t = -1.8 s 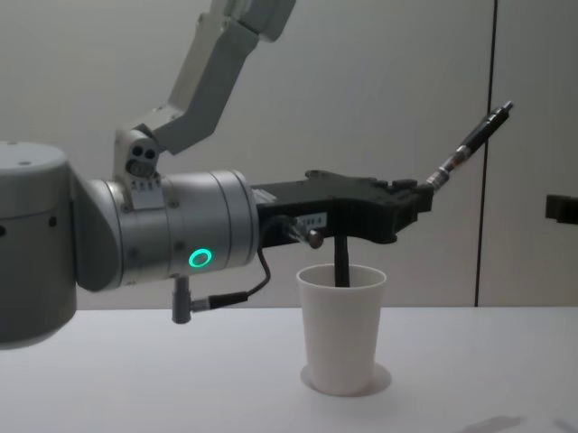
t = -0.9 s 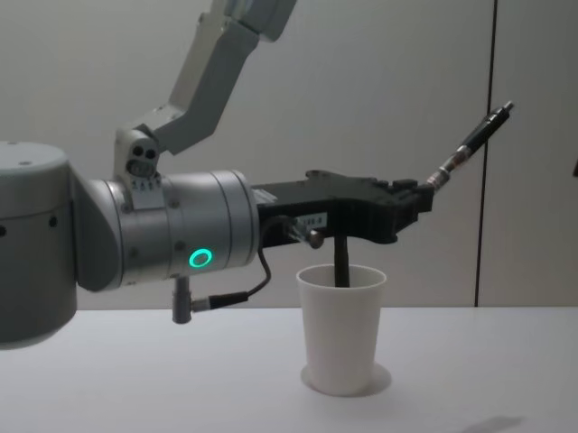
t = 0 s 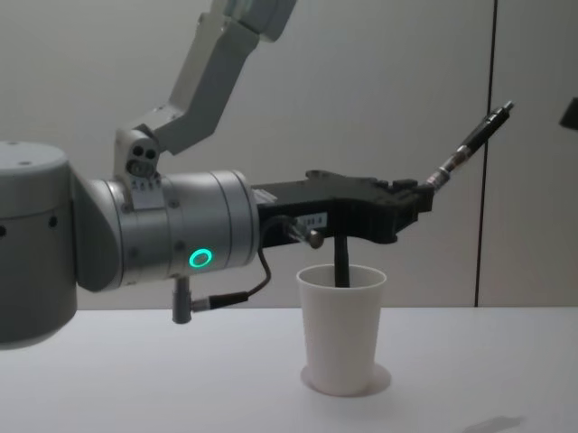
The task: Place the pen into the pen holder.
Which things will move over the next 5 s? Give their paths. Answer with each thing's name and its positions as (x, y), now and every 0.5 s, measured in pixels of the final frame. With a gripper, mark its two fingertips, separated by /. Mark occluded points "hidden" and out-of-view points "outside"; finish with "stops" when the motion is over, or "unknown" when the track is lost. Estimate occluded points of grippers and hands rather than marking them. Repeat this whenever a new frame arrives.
black retractable pen: (449, 170) (449, 170) (449, 170) (449, 170) (449, 170) (448, 170) (448, 170) (448, 167) (453, 164) (460, 158) (478, 143)
left gripper: (429, 197)/(415, 189) (429, 197)/(415, 189) (429, 197)/(415, 189) (429, 197)/(415, 189) (429, 197)/(415, 189) (429, 197)/(415, 189) (429, 197)/(415, 189) (430, 197)/(414, 188) (440, 201)/(408, 187) (458, 206)/(395, 183) (465, 210)/(387, 180)
right gripper: (564, 115)/(576, 161) (521, 100)/(572, 151) (476, 102)/(531, 154) (457, 105)/(514, 162) (442, 110)/(498, 167) (440, 121)/(479, 161) (437, 132)/(461, 155) (438, 133)/(453, 147) (443, 127)/(456, 140) (449, 122)/(462, 133) (462, 107)/(475, 117)

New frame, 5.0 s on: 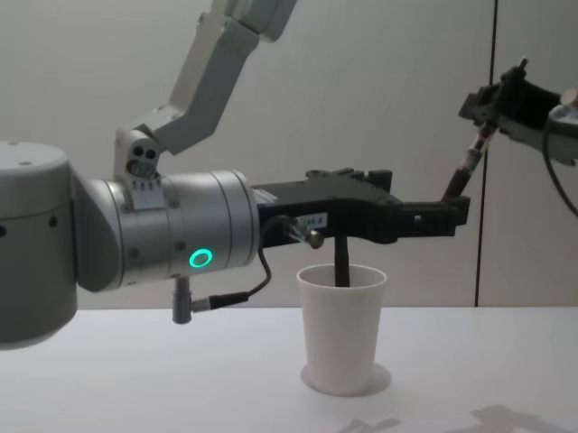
black retractable pen: (478, 143) (487, 132) (490, 124) (491, 125) (491, 128) (477, 131) (459, 139) (439, 147) (425, 157) (412, 171) (398, 186)
right gripper: (462, 107)/(475, 117) (467, 95)/(478, 102) (467, 85)/(478, 90) (468, 86)/(478, 89) (467, 90)/(479, 92) (455, 95)/(466, 96) (437, 104)/(449, 105) (418, 113)/(430, 113) (405, 123)/(417, 123) (392, 138)/(404, 138) (378, 153)/(390, 153)

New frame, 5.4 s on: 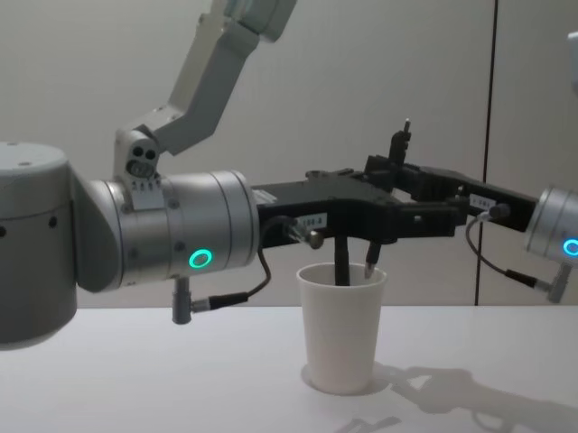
black retractable pen: (387, 198) (364, 249) (340, 299) (331, 319) stops
right gripper: (368, 166)/(379, 166) (356, 170)/(376, 170) (344, 175)/(373, 174) (356, 167)/(389, 167) (382, 150)/(420, 152) (409, 134)/(450, 138) (447, 128)/(492, 133) (491, 130)/(543, 136) (515, 132)/(571, 138) (521, 133)/(576, 139) (523, 133)/(576, 140)

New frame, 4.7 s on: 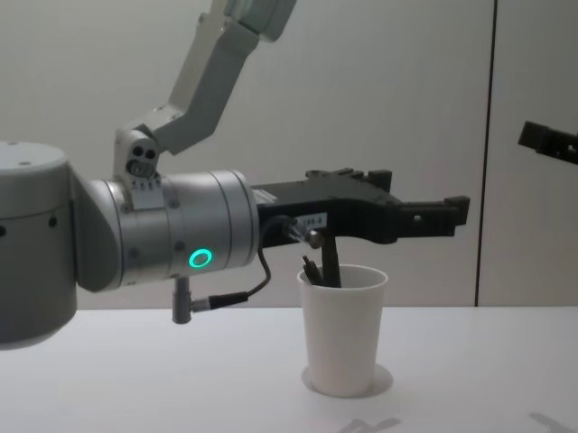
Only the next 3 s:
left gripper: (465, 210)/(387, 180) (465, 210)/(387, 180) (430, 215)/(353, 185) (376, 218)/(298, 189) (324, 220)/(244, 191) (303, 220)/(221, 191) (291, 220)/(207, 191)
right gripper: (522, 133)/(576, 140) (524, 133)/(576, 140) (507, 173)/(571, 174) (495, 224)/(572, 216) (497, 238)/(576, 228) stops

